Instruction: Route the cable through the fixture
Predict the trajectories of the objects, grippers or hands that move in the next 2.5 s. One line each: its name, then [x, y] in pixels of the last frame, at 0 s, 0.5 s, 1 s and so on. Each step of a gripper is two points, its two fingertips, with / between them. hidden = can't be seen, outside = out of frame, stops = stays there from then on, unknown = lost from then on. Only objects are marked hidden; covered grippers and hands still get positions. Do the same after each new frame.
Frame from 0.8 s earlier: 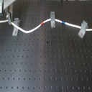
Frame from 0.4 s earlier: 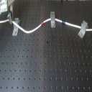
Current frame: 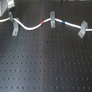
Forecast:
white cable: [44, 22] [44, 22] [44, 22] [43, 22] [44, 20] [45, 18]
robot gripper: [12, 21]/[13, 20] [12, 21]/[13, 20] [13, 22]/[14, 19] [13, 22]/[14, 20] [11, 22]/[12, 20] [12, 24]/[13, 22]

